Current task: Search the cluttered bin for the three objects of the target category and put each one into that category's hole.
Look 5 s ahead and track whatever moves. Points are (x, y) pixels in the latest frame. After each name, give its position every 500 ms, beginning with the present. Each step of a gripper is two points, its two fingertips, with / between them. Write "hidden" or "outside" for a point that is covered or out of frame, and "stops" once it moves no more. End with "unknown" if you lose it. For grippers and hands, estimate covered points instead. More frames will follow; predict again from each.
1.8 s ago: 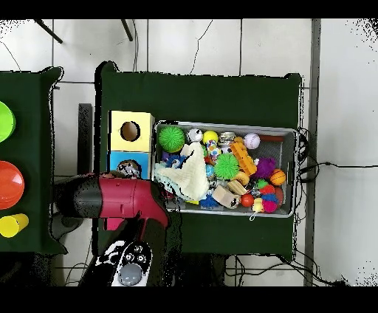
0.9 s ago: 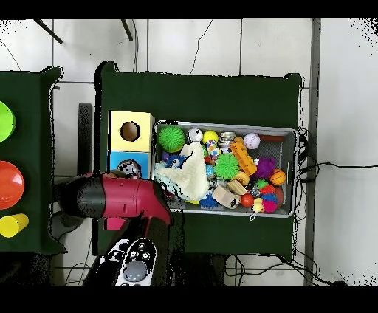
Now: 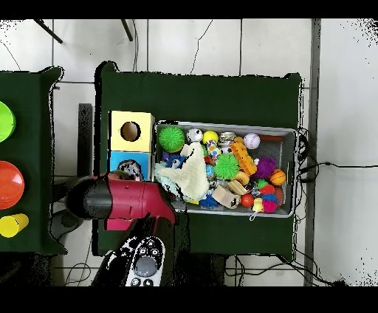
gripper: (131, 174)/(138, 175) (134, 173)/(142, 174) (136, 173)/(143, 174) (134, 175)/(141, 175) (127, 177)/(134, 177) (124, 180)/(136, 180) (123, 181)/(135, 181) (125, 181)/(137, 181) (148, 180)/(160, 182) (163, 178)/(175, 180) (164, 177)/(176, 180)

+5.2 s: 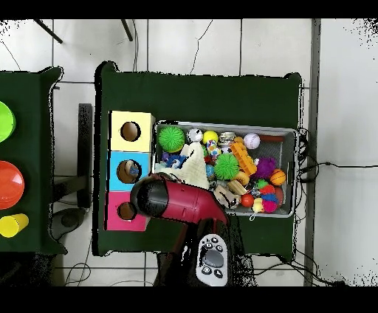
light blue star-shaped cloth: (180, 180) (180, 180) (180, 180) (180, 181) (181, 182) (181, 183) (181, 183) (181, 184) (182, 187) (187, 190) (197, 191)
gripper: (165, 178)/(177, 180) (166, 180)/(177, 183) (167, 180)/(178, 183) (177, 185)/(188, 187) (184, 189)/(194, 191) (186, 191)/(186, 191) (185, 190)/(185, 190) (183, 194)/(183, 194) (186, 201)/(186, 201) (194, 200)/(194, 200) (199, 200)/(199, 200)

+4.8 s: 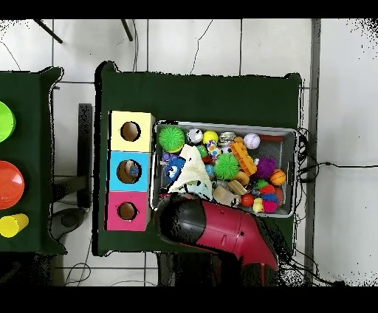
light blue star-shaped cloth: (191, 191) (207, 191) (239, 181) (253, 172) (249, 164) (239, 157) (234, 155) stops
gripper: (196, 200)/(196, 200) (208, 197)/(208, 197) (245, 187)/(245, 187) (259, 177)/(259, 177) (254, 168)/(254, 168) (244, 156)/(257, 160) (241, 147)/(254, 151) (230, 149)/(244, 153) (203, 153)/(217, 155) (190, 158)/(203, 159) (193, 166)/(206, 167)

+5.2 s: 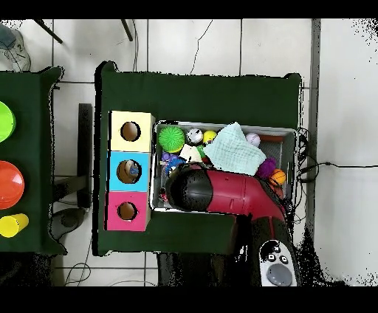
gripper: (196, 167)/(209, 169) (195, 165)/(207, 166) (195, 168)/(206, 169) (194, 173)/(205, 174) (197, 176)/(197, 176) (196, 175)/(196, 175) (192, 175)/(200, 175) (193, 174)/(204, 175) (193, 168)/(204, 170) (190, 160)/(200, 161) (194, 160)/(196, 161)

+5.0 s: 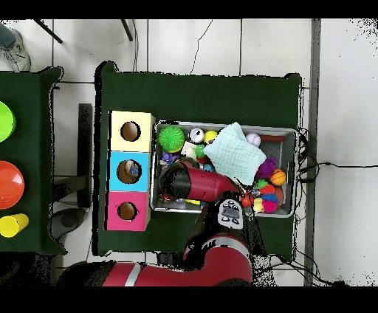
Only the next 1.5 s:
gripper: (193, 160)/(196, 161) (194, 160)/(196, 161) (195, 163)/(196, 163) (203, 165)/(205, 165)

